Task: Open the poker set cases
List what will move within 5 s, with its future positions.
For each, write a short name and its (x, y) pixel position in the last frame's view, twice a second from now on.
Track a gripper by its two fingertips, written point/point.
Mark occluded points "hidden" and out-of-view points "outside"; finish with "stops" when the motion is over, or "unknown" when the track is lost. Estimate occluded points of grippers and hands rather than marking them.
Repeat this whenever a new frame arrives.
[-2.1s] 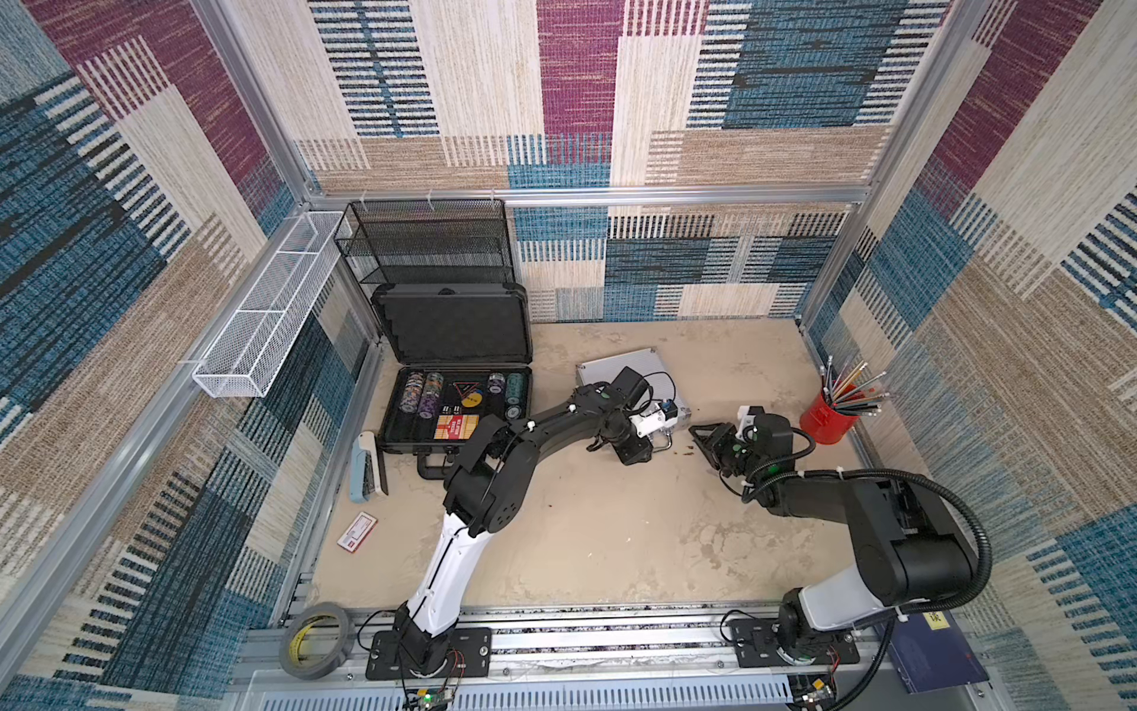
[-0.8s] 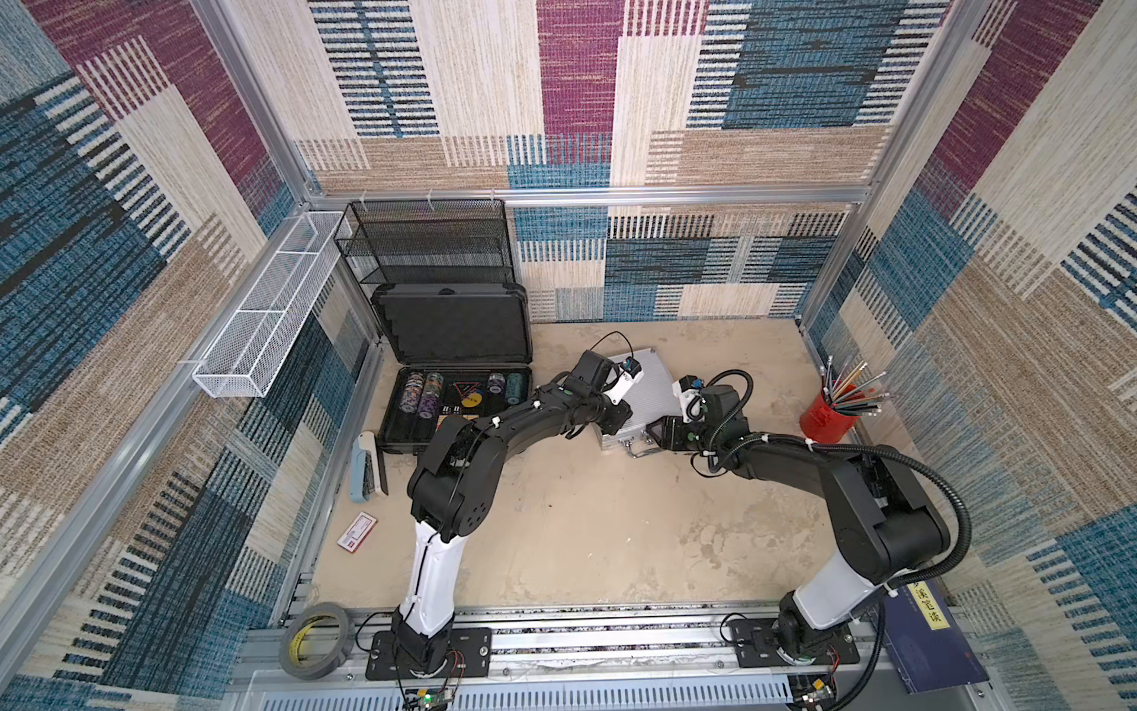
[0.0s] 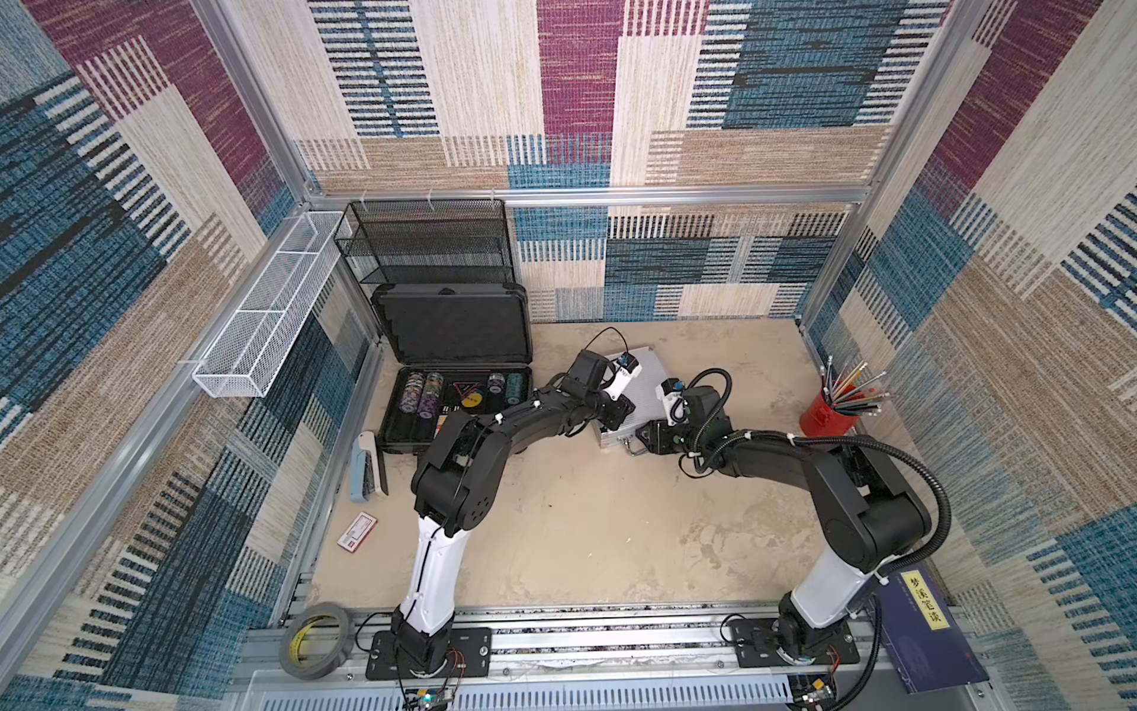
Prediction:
robot's left gripper: (628, 405)/(634, 410) (629, 405)/(634, 410) (629, 405)/(635, 409) (629, 405)/(634, 409) (628, 405)/(634, 408) (627, 405)/(632, 408) (622, 408)/(627, 411) (592, 396)/(610, 405) (582, 419)/(615, 415) stops
robot's right gripper: (636, 433)/(651, 432) (633, 438)/(647, 436) (635, 437)/(654, 435) (639, 433)/(656, 432) (640, 434)/(655, 432) (654, 430)/(665, 430) (660, 428)/(679, 430) (675, 376)/(704, 379) (669, 383)/(695, 385) (665, 404)/(686, 407) (662, 413)/(681, 416)

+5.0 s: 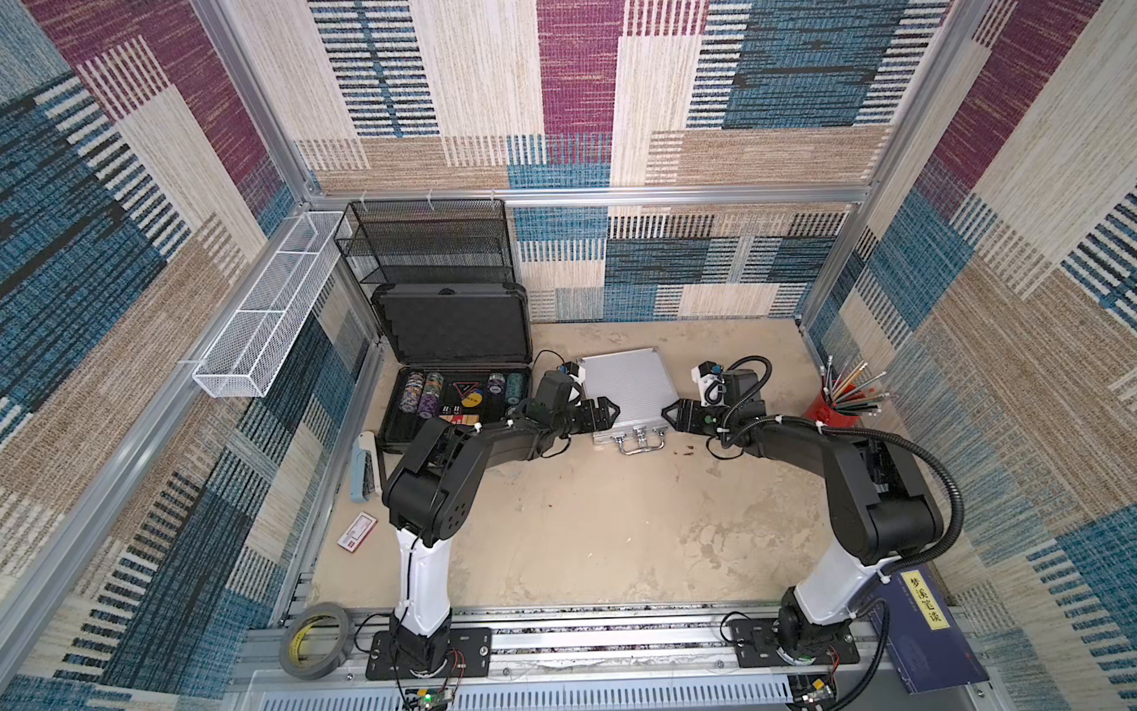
robot's left gripper: (590, 415)/(620, 411) (590, 415)/(620, 410) (589, 412)/(619, 408) (589, 406)/(619, 402) (587, 406)/(618, 403) (593, 399)/(623, 396) (601, 398)/(630, 395) (602, 394)/(631, 391) (603, 394)/(632, 391) (600, 379)/(634, 379) (578, 357)/(614, 359)
robot's right gripper: (661, 413)/(681, 416) (661, 411)/(679, 418) (662, 409)/(678, 418) (664, 406)/(675, 417) (664, 405)/(674, 419) (669, 401)/(681, 415) (674, 395)/(693, 411) (680, 405)/(701, 423) (680, 405)/(689, 426) (686, 383)/(689, 406) (688, 355)/(691, 377)

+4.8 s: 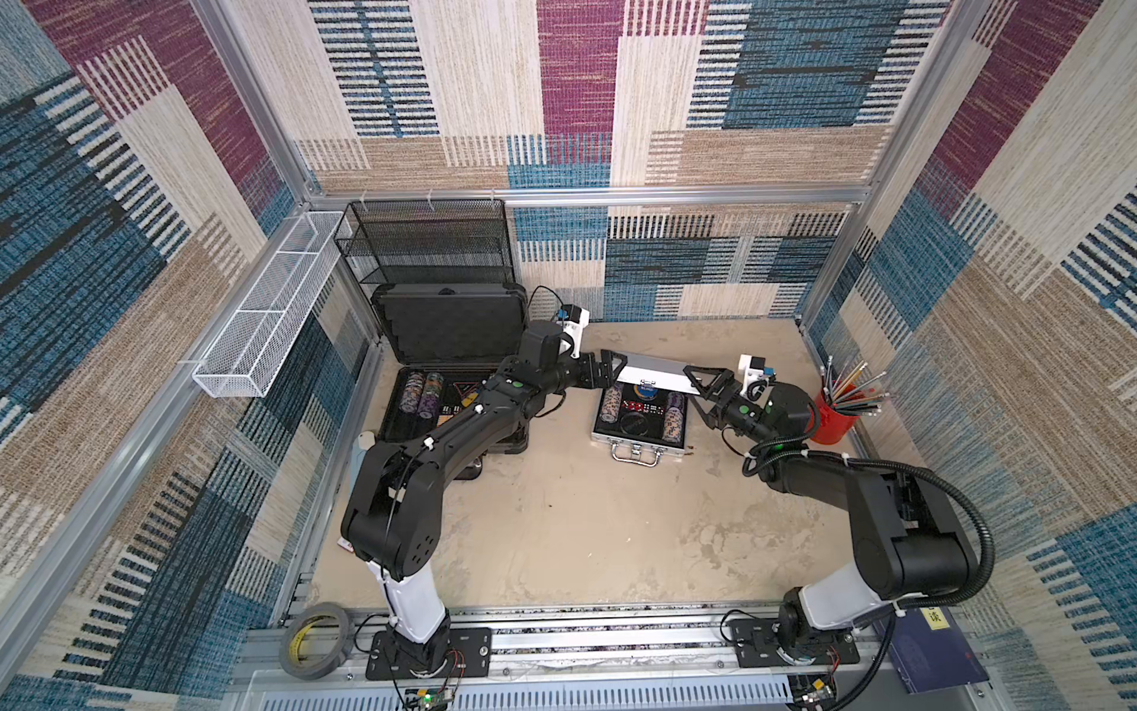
small silver poker case: (643, 402) (645, 387) (649, 376) (651, 372) (652, 373) (652, 373) (653, 373) stops
robot's left gripper: (589, 357)/(625, 359) (573, 370)/(608, 372) (584, 403)/(607, 400) (589, 409)/(603, 407) (590, 412)/(605, 410) (599, 416)/(612, 415) (604, 425)/(612, 425) (610, 427)/(614, 427) (614, 428)/(617, 428) (618, 432)/(622, 432) (612, 423)/(619, 422)
robot's right gripper: (687, 369)/(689, 391) (691, 334)/(695, 355) (694, 314)/(702, 333) (692, 306)/(704, 323) (696, 322)/(716, 336) (697, 387)/(716, 398) (694, 403)/(706, 409) (695, 402)/(704, 406) (696, 389)/(703, 391) (693, 382)/(695, 382) (692, 373)/(701, 376)

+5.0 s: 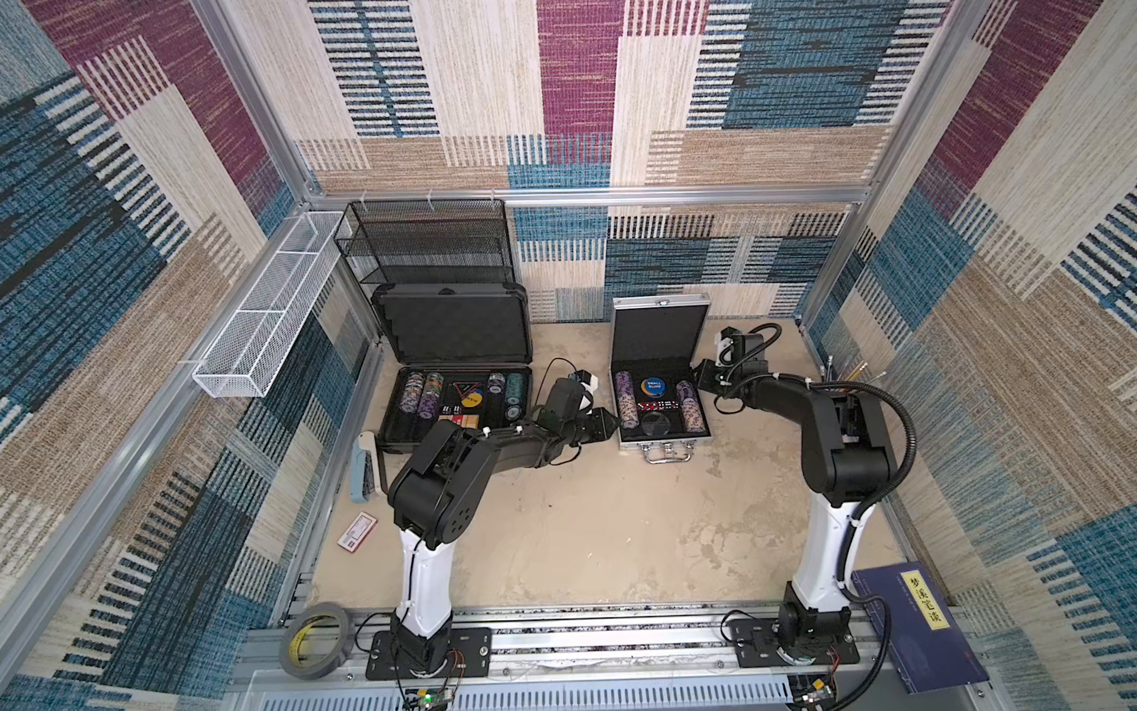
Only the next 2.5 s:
robot's left gripper: (612, 423)/(619, 422) (552, 377)/(576, 377) (447, 406)/(481, 402) (416, 428)/(456, 420) stops
robot's right gripper: (692, 373)/(701, 376) (713, 353)/(729, 357) (754, 388)/(790, 402) (760, 415)/(806, 430) (751, 408)/(798, 418) (743, 412)/(789, 418)

